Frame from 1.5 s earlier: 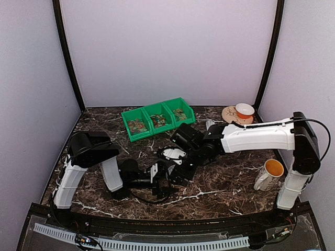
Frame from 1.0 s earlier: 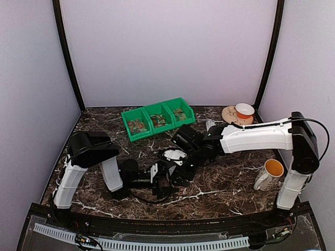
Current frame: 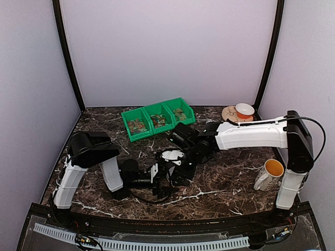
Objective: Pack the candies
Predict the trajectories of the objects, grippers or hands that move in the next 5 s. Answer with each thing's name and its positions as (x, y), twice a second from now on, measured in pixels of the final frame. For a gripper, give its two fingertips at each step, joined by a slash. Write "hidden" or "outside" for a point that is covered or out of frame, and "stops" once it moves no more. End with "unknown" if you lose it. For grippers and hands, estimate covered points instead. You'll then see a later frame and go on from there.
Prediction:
robot's right gripper: (174, 185)/(180, 168) (173, 185)/(179, 168) (174, 185)/(180, 167) (177, 186)/(184, 168) (176, 184)/(184, 167) (176, 185)/(185, 168) (177, 184)/(184, 169) (177, 183)/(184, 169) (176, 178)/(183, 163) (178, 182)/(184, 167) (177, 183)/(183, 168)

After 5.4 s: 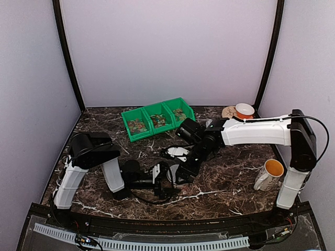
robot's right gripper: (177, 183)/(183, 169) (179, 184)/(185, 169) (179, 183)/(185, 169) (178, 184)/(184, 170) (176, 182)/(182, 168) (176, 183)/(182, 168) (175, 182)/(182, 167) (175, 180)/(184, 164) (178, 165)/(190, 151) (179, 168)/(190, 155) (175, 165)/(186, 151)

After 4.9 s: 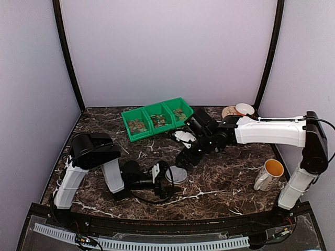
robot's right gripper: (176, 166)/(187, 152) (173, 178)/(183, 163) (175, 176)/(185, 160) (181, 183)/(186, 164) (179, 182)/(178, 161) (176, 185)/(175, 165) (174, 182)/(174, 164) (174, 183)/(174, 165) (174, 183)/(175, 166) (174, 182)/(176, 166) (173, 178)/(180, 163)

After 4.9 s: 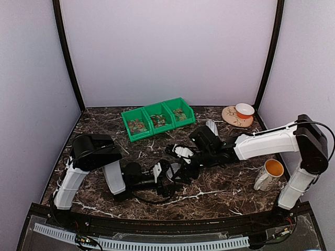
robot's left gripper: (175, 170)/(180, 187) (174, 169)/(180, 186) (174, 169)/(180, 186) (174, 169)/(180, 186) (174, 169)/(180, 186) (173, 170)/(180, 186) (173, 168)/(180, 185) (171, 167)/(180, 182) stops
robot's right gripper: (173, 179)/(179, 164) (171, 174)/(182, 160) (169, 176)/(179, 162) (171, 178)/(180, 164) (170, 179)/(179, 164) (171, 179)/(178, 164) (169, 177)/(179, 164) (167, 173)/(181, 162) (166, 173)/(182, 163) (169, 177)/(185, 166) (184, 186)/(196, 168)

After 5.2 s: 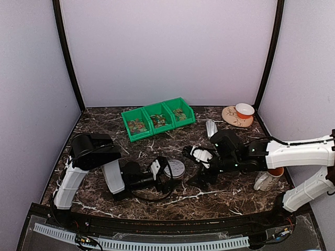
robot's left gripper: (172, 168)/(179, 184) (176, 174)/(179, 192) (176, 173)/(179, 193) (176, 174)/(179, 193) (175, 173)/(179, 192) (174, 172)/(179, 190) (172, 170)/(180, 187) (171, 168)/(179, 185) (171, 168)/(179, 184) (171, 168)/(179, 185) (174, 173)/(178, 191)
robot's right gripper: (187, 183)/(194, 164) (179, 182)/(179, 160) (177, 186)/(175, 165) (176, 186)/(174, 165) (175, 184)/(174, 166) (173, 182)/(176, 165) (169, 179)/(178, 163) (166, 176)/(180, 163) (169, 179)/(183, 165) (176, 185)/(187, 168) (182, 184)/(185, 162)

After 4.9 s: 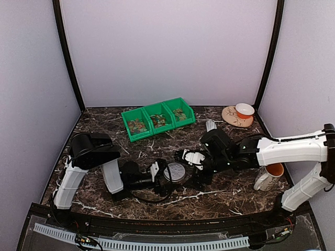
robot's right gripper: (184, 186)/(189, 165) (180, 181)/(179, 160) (177, 183)/(173, 163) (179, 185)/(175, 165) (177, 184)/(174, 164) (177, 186)/(174, 166) (177, 186)/(174, 168) (175, 185)/(175, 169) (171, 180)/(179, 165) (167, 176)/(182, 163) (174, 178)/(189, 162)

